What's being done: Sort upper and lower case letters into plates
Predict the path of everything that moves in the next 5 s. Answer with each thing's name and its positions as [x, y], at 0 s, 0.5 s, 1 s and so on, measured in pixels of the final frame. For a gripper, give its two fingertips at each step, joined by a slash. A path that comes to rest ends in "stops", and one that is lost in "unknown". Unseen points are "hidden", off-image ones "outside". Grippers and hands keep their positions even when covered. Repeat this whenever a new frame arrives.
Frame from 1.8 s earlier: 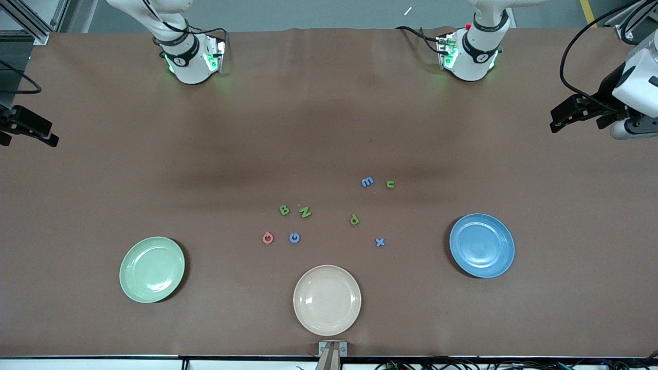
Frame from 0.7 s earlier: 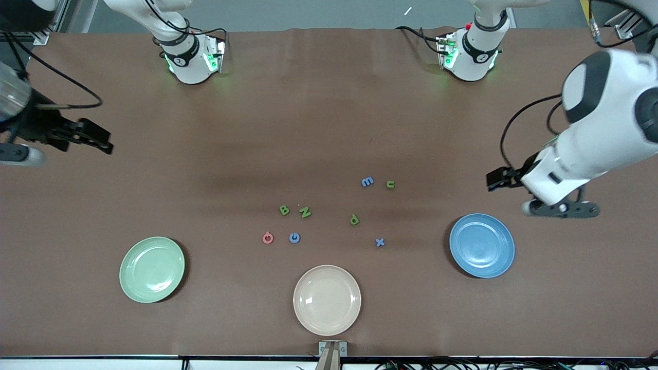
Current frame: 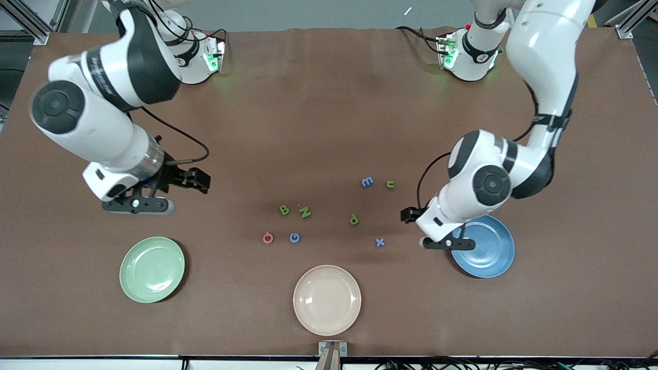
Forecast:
green letter B: [284, 210] [284, 210] [284, 210] [284, 210] [284, 210] [284, 210] [271, 217] [248, 229] [231, 237] hidden hidden
blue letter x: [379, 243] hidden hidden hidden hidden hidden hidden hidden [486, 239] stops
robot's left gripper: [406, 221]/[436, 222] [382, 233]/[405, 232] [372, 241]/[389, 240] [375, 241]/[385, 240] [406, 253]/[414, 251] [466, 248]/[475, 245] [482, 239]/[496, 237] [431, 233]/[459, 233] [364, 221]/[385, 217] [348, 228]/[364, 221] [347, 225]/[361, 218]
robot's right gripper: [171, 190]/[206, 190] [201, 203]/[234, 203] [239, 205]/[268, 206] [267, 203]/[294, 204] [271, 205]/[295, 206] [277, 206]/[290, 207] [280, 207]/[287, 207] [263, 214]/[270, 214] [205, 239]/[212, 238] [162, 251]/[171, 248] [154, 263]/[162, 261]

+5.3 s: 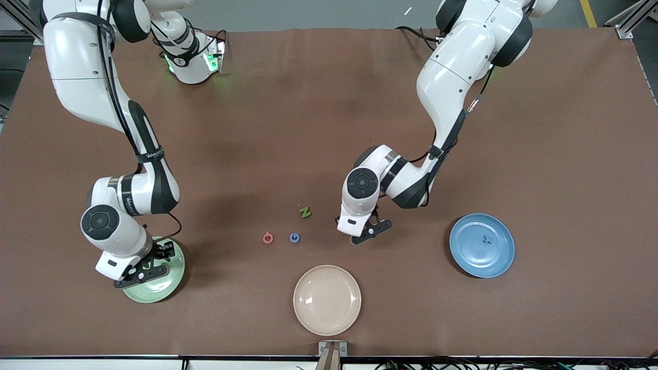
red letter Q: [267, 237] [267, 237] [267, 237] [267, 237] [268, 238] [270, 240] [246, 253] [189, 265] [151, 269] hidden [144, 264]
robot's left gripper: [351, 222]/[358, 219] [406, 234]/[414, 231] [471, 233]/[480, 231] [462, 235]/[484, 230] [443, 213]/[473, 210] [408, 191]/[432, 191] [382, 180]/[401, 180] [383, 185]/[400, 186] [387, 190]/[394, 190] [409, 218]/[417, 218] [487, 240]/[496, 240]
robot's right gripper: [148, 265]/[167, 259] [163, 271]/[191, 267] [238, 247]/[263, 248] [259, 232]/[283, 233] [261, 234]/[281, 235] [266, 236]/[275, 236] [252, 244]/[262, 244] [171, 267]/[183, 264] [142, 266]/[158, 261] [170, 266]/[197, 260] [262, 231]/[288, 229]

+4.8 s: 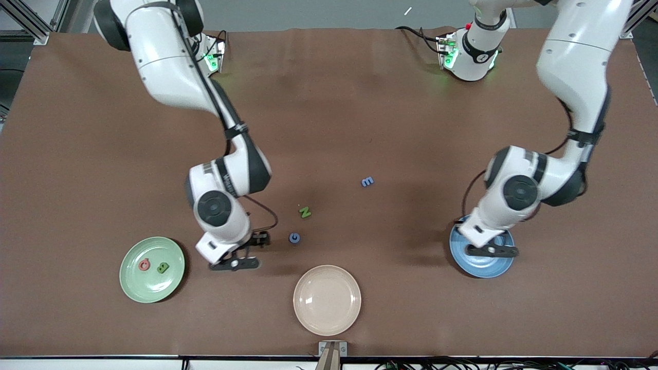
green letter N: [305, 213] [305, 213] [305, 213] [305, 213] [305, 213] hidden hidden hidden [173, 259] hidden hidden
robot's left gripper: [468, 236]/[476, 236] [472, 239]/[493, 240] [413, 220]/[440, 217] [362, 188]/[383, 179] [359, 184]/[377, 174] [359, 185]/[374, 177] [363, 189]/[372, 184] [403, 222]/[413, 217] [464, 236]/[476, 233] [483, 240]/[501, 238] [482, 235]/[514, 231]
robot's right gripper: [235, 246]/[262, 244] [284, 214]/[309, 211] [292, 213]/[316, 210] [300, 213]/[315, 211] [303, 213]/[313, 213] [264, 236]/[274, 236] [194, 257]/[206, 254] [158, 266]/[169, 263] [160, 270]/[182, 263] [208, 261]/[233, 258] [260, 241]/[285, 241]

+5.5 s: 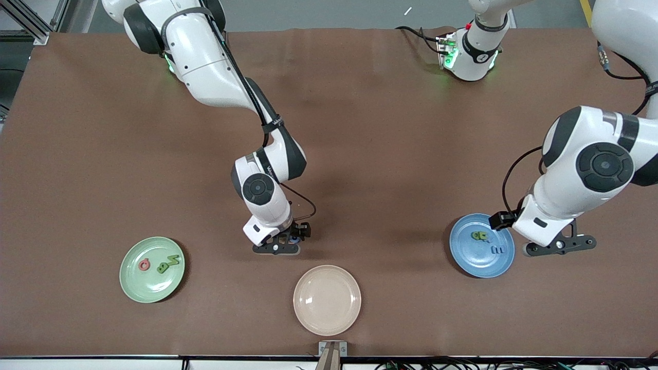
blue letter G: [294, 237] hidden hidden hidden hidden hidden [156, 288] stops
robot's left gripper: [499, 227]/[536, 222] [539, 209]/[582, 206] [564, 180]/[610, 181] [557, 150]/[601, 149] [554, 133]/[597, 131] [542, 130]/[585, 127] [547, 125]/[591, 122] [537, 122]/[581, 120] [535, 118]/[580, 116] [537, 114]/[582, 112] [540, 110]/[585, 107]
robot's right gripper: [279, 238]/[303, 238] [284, 240]/[305, 239] [292, 239]/[302, 238] [267, 245]/[277, 245] [181, 269]/[192, 265] [135, 289]/[147, 284] [124, 293]/[156, 280] [93, 262]/[131, 252] [45, 217]/[87, 212] [52, 173]/[96, 172] [61, 161]/[103, 162]

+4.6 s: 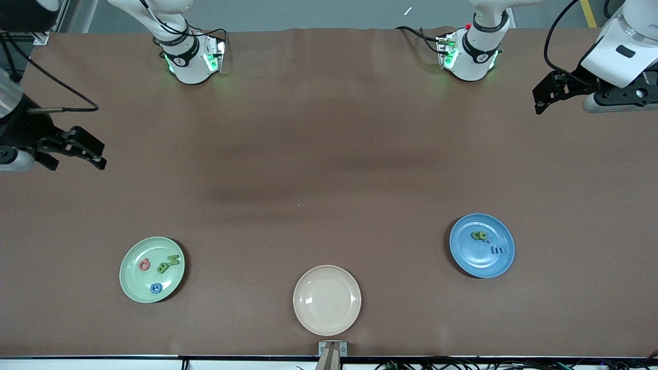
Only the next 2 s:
robot's right gripper: [59, 168]/[103, 168] [54, 161]/[96, 162] [39, 146]/[82, 148] [29, 139]/[74, 140] unknown

